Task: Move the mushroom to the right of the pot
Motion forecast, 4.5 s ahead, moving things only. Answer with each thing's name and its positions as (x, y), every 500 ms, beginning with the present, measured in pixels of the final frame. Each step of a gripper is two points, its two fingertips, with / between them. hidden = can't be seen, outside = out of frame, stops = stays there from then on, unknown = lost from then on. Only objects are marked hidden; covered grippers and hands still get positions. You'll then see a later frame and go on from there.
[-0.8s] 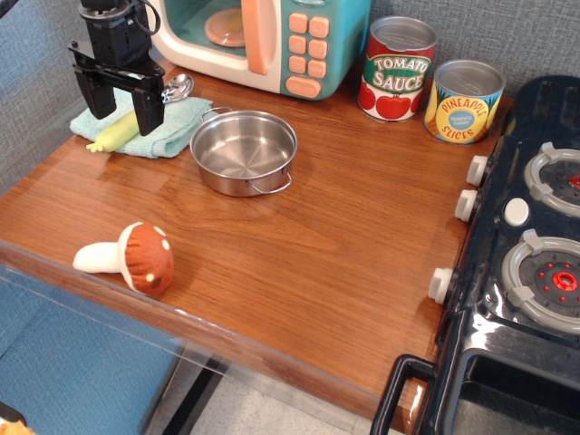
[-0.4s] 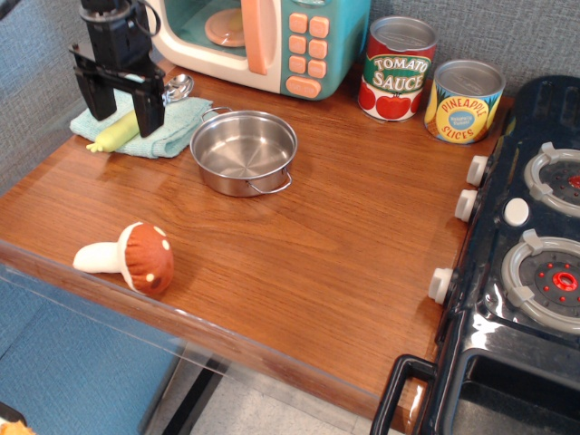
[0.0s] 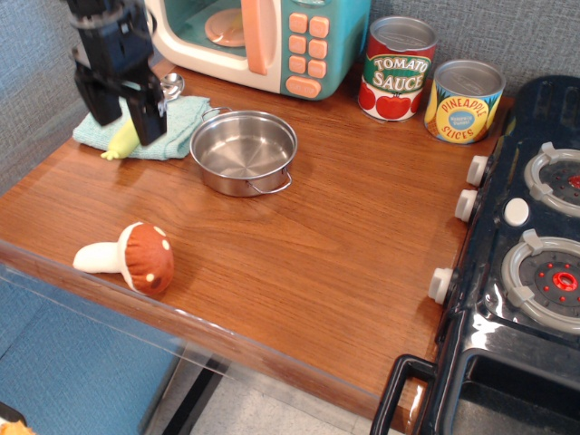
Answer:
plush mushroom: (131, 258) (131, 258) (131, 258) (134, 254) (133, 236) (186, 196) (279, 153) (352, 124) (346, 147) (341, 150)
black robot gripper: (108, 123)/(150, 143) (109, 157)/(148, 185) (110, 191)/(145, 228) (131, 219)/(161, 252) (150, 222)/(174, 248) (203, 186)/(225, 210) (296, 145)/(317, 169) (370, 113)/(394, 138) (374, 119)/(411, 150) (370, 125)/(415, 159)

